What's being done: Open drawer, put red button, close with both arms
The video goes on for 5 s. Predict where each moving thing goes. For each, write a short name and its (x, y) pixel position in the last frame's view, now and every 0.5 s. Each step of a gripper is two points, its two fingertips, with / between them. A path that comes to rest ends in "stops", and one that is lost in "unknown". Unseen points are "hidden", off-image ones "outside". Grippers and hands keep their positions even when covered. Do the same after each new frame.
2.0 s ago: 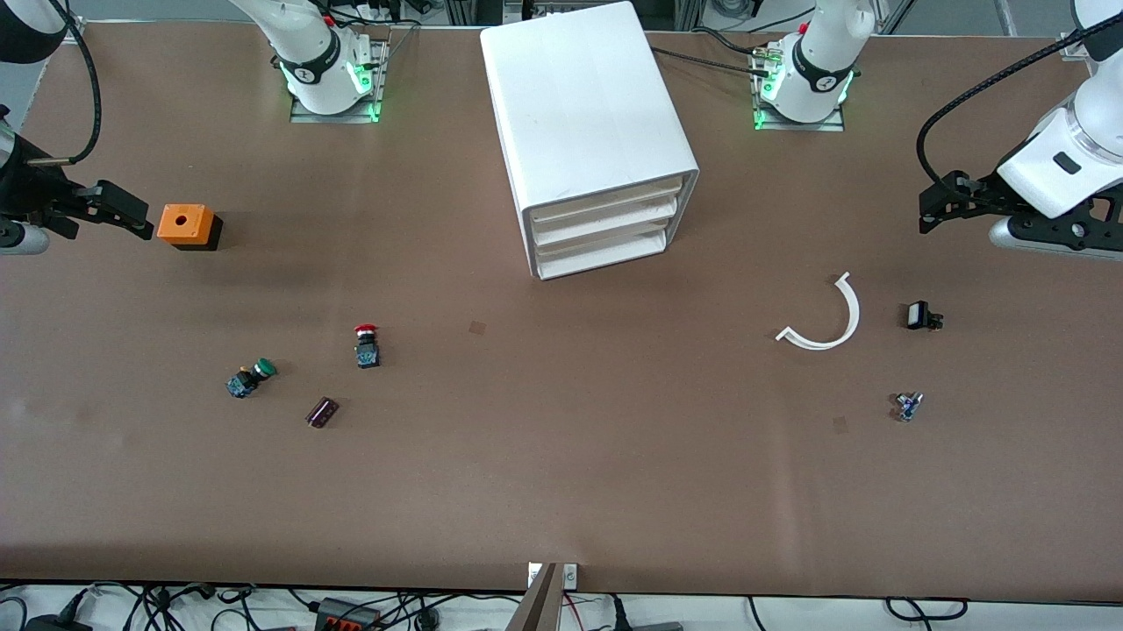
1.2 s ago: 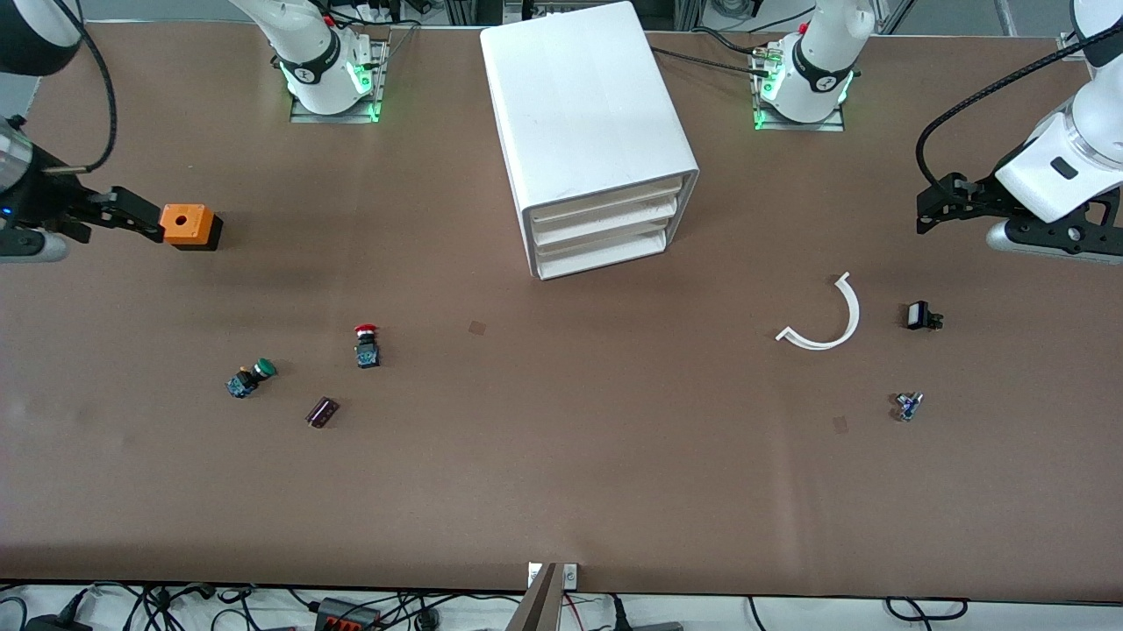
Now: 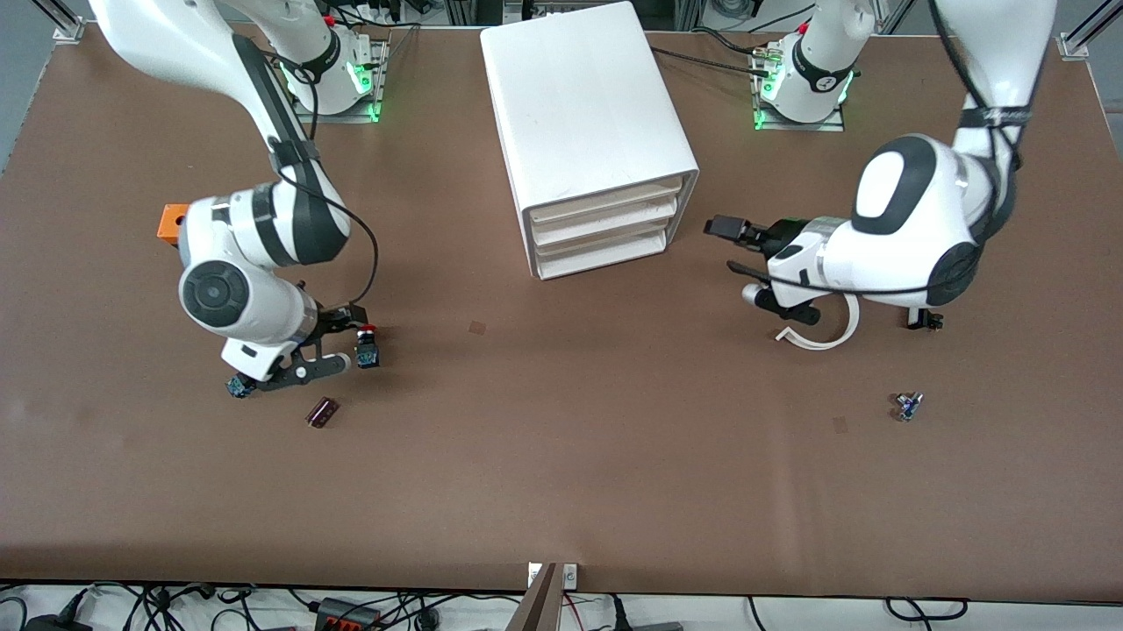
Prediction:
red push button: (367, 345) (367, 345) (367, 345) (367, 345) (391, 343) (443, 327) (461, 321) hidden hidden hidden hidden
white drawer: (584, 154) (584, 154) (584, 154) (584, 154) (584, 154) (584, 154) (593, 180) (611, 237) (614, 249) stops
robot's left gripper: (705, 227)/(745, 244) (665, 224)/(691, 247) (651, 217)/(671, 241) (637, 218)/(649, 233) (636, 220)/(645, 232) (632, 217)/(638, 226) (643, 241)/(647, 247) (667, 302)/(675, 314) (722, 299)/(742, 330) (805, 288)/(846, 309) (842, 294)/(893, 310)
robot's right gripper: (302, 339)/(352, 327) (328, 360)/(374, 351) (338, 355)/(384, 346) (352, 356)/(373, 352) (346, 375)/(369, 369) (426, 356)/(450, 345) (439, 355)/(463, 344) (496, 347)/(519, 334) (565, 302)/(587, 291) (597, 279)/(618, 269) (598, 276)/(618, 267)

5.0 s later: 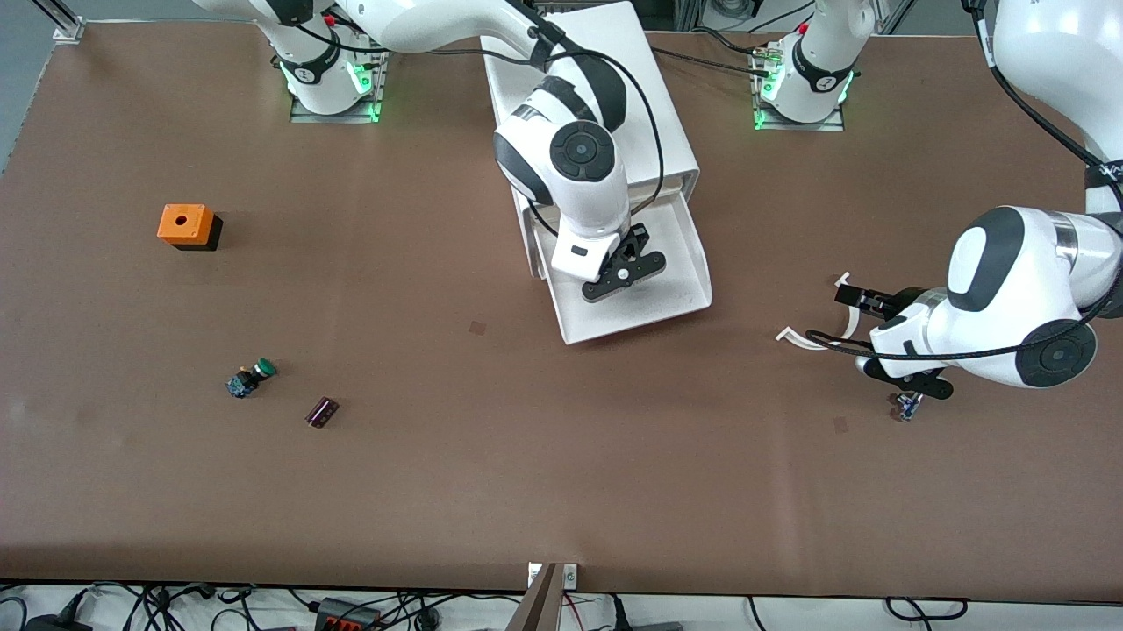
red push button: hidden hidden (602, 268) (602, 268) (597, 250) (593, 237) hidden hidden hidden hidden hidden
white drawer: (614, 249) (614, 249) (614, 249) (614, 249) (609, 231) (602, 206) (588, 162) stops
robot's left gripper: (842, 294)/(894, 311) (855, 323)/(910, 340) (812, 343)/(869, 347) (695, 371)/(749, 368) (623, 348)/(671, 344) (610, 280)/(658, 276) (606, 240)/(654, 235) (618, 255)/(667, 251) (776, 324)/(835, 317) (932, 276)/(1001, 288) (925, 235)/(998, 249)
robot's right gripper: (598, 276)/(618, 267) (586, 281)/(621, 266) (510, 311)/(568, 302) (346, 335)/(409, 343) (216, 350)/(278, 356) (122, 339)/(188, 347) (28, 292)/(98, 295) (47, 274)/(116, 276) (71, 246)/(139, 247) (71, 238)/(139, 238) (79, 237)/(146, 238)

